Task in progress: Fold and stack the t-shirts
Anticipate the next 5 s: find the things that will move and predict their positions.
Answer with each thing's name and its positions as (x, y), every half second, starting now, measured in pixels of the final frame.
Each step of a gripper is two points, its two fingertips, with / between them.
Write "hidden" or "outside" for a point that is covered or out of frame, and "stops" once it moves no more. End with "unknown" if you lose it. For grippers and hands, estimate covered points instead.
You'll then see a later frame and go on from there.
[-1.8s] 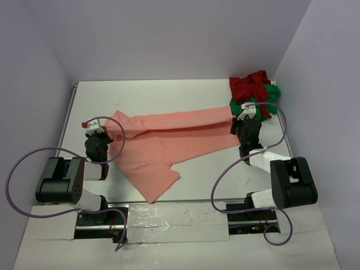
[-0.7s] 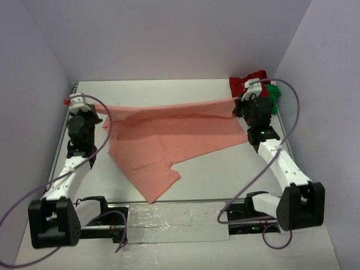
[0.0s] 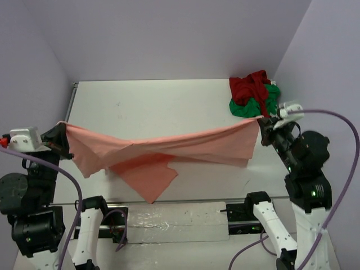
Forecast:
salmon pink t-shirt: (157, 156) (169, 142) (169, 133) (168, 124) (168, 125) (167, 125) (167, 129) (167, 132) stops
robot's left gripper: (64, 119)/(64, 119) (100, 94)/(100, 94) (120, 84)/(120, 84) (115, 89)/(115, 89) (99, 94)/(99, 94) (101, 101)/(101, 101) (107, 109)/(107, 109) (102, 118)/(118, 116) (103, 114)/(120, 113) (123, 124)/(135, 123) (125, 137)/(134, 136)
robot's right gripper: (258, 116)/(258, 116) (219, 87)/(219, 87) (214, 74)/(214, 74) (215, 77)/(215, 77) (225, 78)/(225, 78) (225, 82)/(225, 82) (224, 90)/(224, 90) (217, 97)/(226, 95) (220, 112)/(229, 111) (219, 112)/(227, 111) (218, 108)/(225, 107)

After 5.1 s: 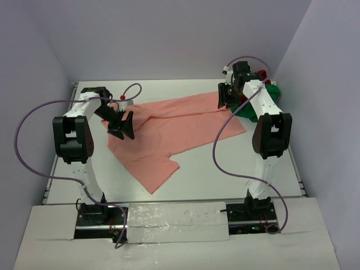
salmon pink t-shirt: (167, 132) (167, 132) (167, 132) (166, 132) (157, 134) (143, 138) stops
robot's left gripper: (124, 139)/(134, 138) (127, 148)/(134, 148) (128, 158)/(128, 158) (127, 158)/(127, 158) (113, 158)/(113, 158) (95, 154)/(95, 154) (98, 135)/(105, 136) (95, 121)/(103, 120) (91, 124)/(98, 123) (91, 123)/(96, 120) (83, 114)/(87, 112)
robot's right gripper: (218, 108)/(225, 107) (218, 108)/(225, 108) (218, 104)/(225, 104) (219, 97)/(226, 97) (221, 89)/(228, 88) (223, 87)/(230, 87) (214, 113)/(223, 113) (211, 120)/(219, 119) stops

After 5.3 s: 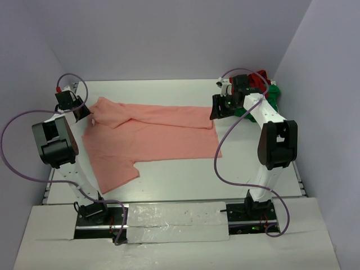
robot's left gripper: (86, 113)/(90, 111) (90, 115)/(93, 113) (94, 118)/(94, 118) (91, 114)/(91, 114) (89, 111)/(89, 111) (111, 121)/(116, 119) (115, 127)/(120, 126) (110, 122)/(116, 121) (112, 124)/(117, 124) (115, 124)/(115, 124) (116, 117)/(116, 117)

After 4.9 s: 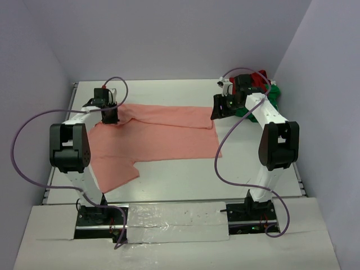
robot's left gripper: (117, 122)/(117, 122) (117, 118)/(117, 118) (114, 128)/(121, 128) (101, 127)/(110, 127) (89, 123)/(98, 121) (93, 125)/(100, 123) (90, 120)/(90, 120) (91, 124)/(91, 124) (90, 127)/(97, 125) (96, 133)/(104, 132) (99, 162)/(106, 163)
robot's right gripper: (211, 119)/(218, 117) (211, 121)/(218, 120) (212, 120)/(219, 118) (212, 120)/(219, 118) (213, 119)/(220, 118) (214, 120)/(221, 118) (214, 120)/(221, 119) (214, 120)/(221, 119) (215, 121)/(222, 119) (226, 133)/(234, 131) (228, 136)/(237, 134)

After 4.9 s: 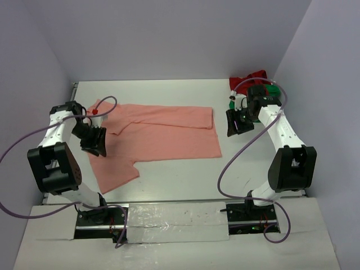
robot's left gripper: (99, 155)/(106, 155) (99, 175)/(105, 178) (96, 174)/(101, 178) (107, 168)/(111, 173) (104, 174)/(108, 179) (93, 182)/(96, 188) (97, 166)/(101, 171) (86, 136)/(95, 140) (82, 131)/(92, 133) (79, 127)/(89, 128) (94, 122)/(94, 122)
robot's right gripper: (228, 135)/(237, 133) (227, 137)/(236, 135) (226, 135)/(234, 133) (224, 133)/(232, 131) (222, 131)/(230, 129) (222, 125)/(230, 124) (220, 127)/(228, 126) (224, 144)/(232, 143) (218, 155)/(225, 156) (219, 152)/(224, 153) (208, 114)/(208, 114)

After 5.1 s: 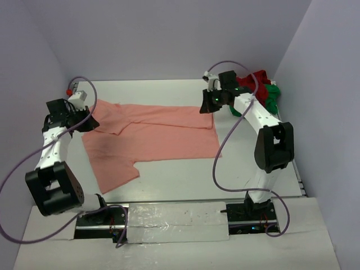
salmon pink t-shirt: (142, 138) (142, 138) (142, 138) (143, 136) (145, 134) (151, 129) stops
robot's left gripper: (99, 124)/(99, 124) (121, 126)/(121, 126) (118, 126)/(118, 126) (120, 125)/(120, 125) (122, 123)/(122, 123) (129, 114)/(129, 114) (130, 113)/(130, 113) (128, 116)/(128, 116) (126, 115)/(126, 115) (126, 110)/(126, 110) (125, 115)/(125, 115)
robot's right gripper: (200, 112)/(200, 112) (180, 119)/(180, 119) (191, 117)/(191, 117) (196, 126)/(196, 126) (197, 124)/(197, 124) (197, 102)/(197, 102) (199, 109)/(199, 109) (205, 120)/(205, 120) (200, 108)/(200, 108) (201, 108)/(201, 108) (203, 99)/(203, 99)

